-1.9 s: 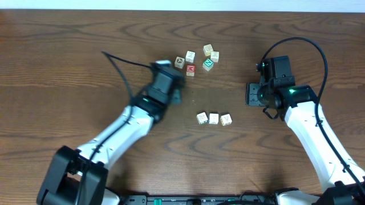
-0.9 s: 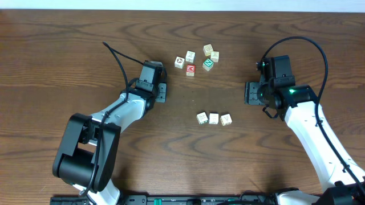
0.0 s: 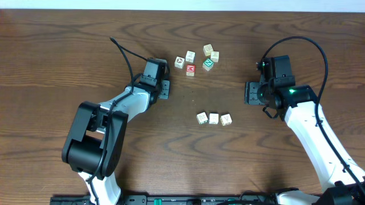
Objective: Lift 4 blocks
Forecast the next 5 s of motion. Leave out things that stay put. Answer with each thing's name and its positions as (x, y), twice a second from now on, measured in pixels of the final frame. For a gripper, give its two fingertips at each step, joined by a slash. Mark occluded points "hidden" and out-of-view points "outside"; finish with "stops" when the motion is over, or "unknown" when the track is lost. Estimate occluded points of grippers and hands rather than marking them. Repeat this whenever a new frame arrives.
robot's left gripper: (155, 83)/(164, 84) (154, 82)/(165, 84) (157, 80)/(164, 81) (155, 83)/(162, 84) (161, 83)/(169, 84) (180, 98)/(188, 98) (182, 109)/(190, 109) (186, 115)/(193, 114) (188, 115)/(195, 114) (189, 114)/(196, 114) (191, 117)/(198, 116)

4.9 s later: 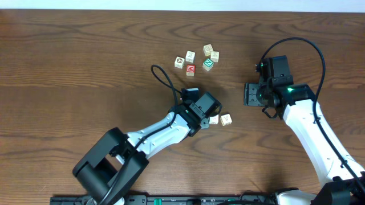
robot's left gripper: (191, 116)/(198, 116) (190, 117)/(198, 117) (187, 118)/(200, 118) (186, 117)/(200, 117) (185, 111)/(201, 111) (168, 91)/(186, 91) (103, 101)/(126, 99) (63, 119)/(87, 114) (51, 122)/(77, 113) (101, 104)/(124, 101) (99, 103)/(122, 100)
robot's right gripper: (247, 94)/(266, 94) (247, 94)/(266, 94) (247, 94)/(266, 94) (247, 94)/(266, 94) (247, 94)/(266, 94) (249, 94)/(264, 94) (251, 91)/(266, 92) (260, 93)/(278, 93) (263, 95)/(282, 95) stops

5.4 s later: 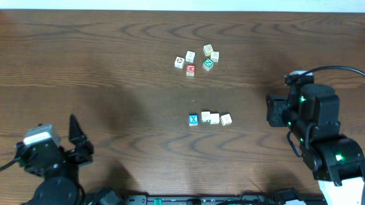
robot's left gripper: (43, 124)/(73, 116) (17, 135)/(50, 121) (60, 119)/(90, 113) (143, 98)/(163, 99) (151, 94)/(168, 94) (158, 100)/(173, 102) (159, 110)/(171, 112) (166, 117)/(170, 117) (174, 118)/(176, 118) (175, 117)/(177, 117) (178, 119)/(180, 119)
robot's right gripper: (268, 97)/(287, 97) (276, 103)/(298, 104) (274, 104)/(298, 105) (263, 103)/(278, 103) (258, 100)/(276, 101) (260, 101)/(276, 103) (253, 111)/(263, 112) (253, 113)/(254, 113) (248, 114)/(248, 114) (242, 117)/(242, 117) (239, 116)/(239, 116)

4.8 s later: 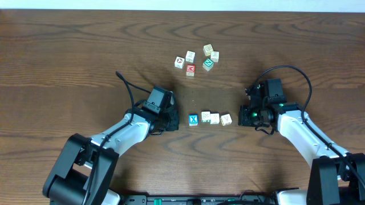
white wooden block: (226, 120) (226, 120) (226, 120) (225, 120) (225, 120) (224, 120) (224, 120) (222, 120) (220, 120) stops
robot's left gripper: (175, 121)/(176, 121) (183, 119)/(185, 119) (184, 117)/(186, 117) (184, 117)/(186, 117) (188, 118)/(189, 118) (188, 117)/(190, 117) (185, 117)/(187, 117) (186, 116)/(187, 116) (186, 116)/(187, 116) (181, 112)/(183, 112) (177, 108)/(178, 108)
robot's right gripper: (239, 117)/(239, 117) (239, 121)/(239, 121) (234, 121)/(234, 121) (232, 121)/(232, 121) (230, 122)/(230, 122) (230, 121)/(230, 121) (231, 121)/(231, 121) (226, 122)/(226, 122) (227, 124)/(227, 124) (231, 121)/(231, 121) (230, 108)/(230, 108)

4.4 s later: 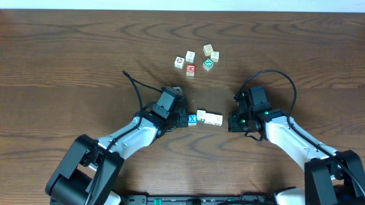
robot's left gripper: (183, 114)/(185, 114) (177, 108)/(178, 108) (161, 106)/(162, 106) (147, 102)/(148, 102) stops
robot's right gripper: (231, 122)/(231, 122) (231, 111)/(231, 111) (228, 98)/(228, 98) (208, 94)/(208, 94) (200, 102)/(200, 102) (198, 108)/(198, 108) (199, 110)/(199, 110) (208, 104)/(208, 104) (208, 108)/(208, 108) (207, 110)/(207, 110) (204, 111)/(204, 111)

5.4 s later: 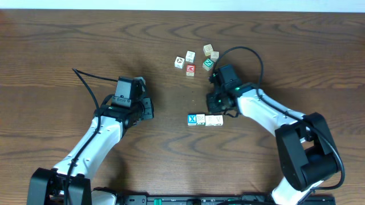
robot's left gripper: (147, 105)/(148, 105) (148, 106)/(149, 106) (148, 106)/(149, 106) (148, 106)/(149, 106) (148, 106)/(149, 106) (148, 106)/(149, 106) (162, 109)/(163, 109) (147, 99)/(148, 100) (156, 118)/(157, 118) (170, 121)/(171, 121) (172, 120)/(172, 120)
robot's right gripper: (213, 104)/(213, 104) (209, 106)/(209, 106) (201, 108)/(201, 108) (202, 110)/(202, 110) (203, 111)/(203, 111) (204, 107)/(204, 107) (227, 104)/(227, 104) (257, 103)/(257, 103) (249, 119)/(249, 119) (234, 117)/(234, 117) (225, 119)/(225, 119)

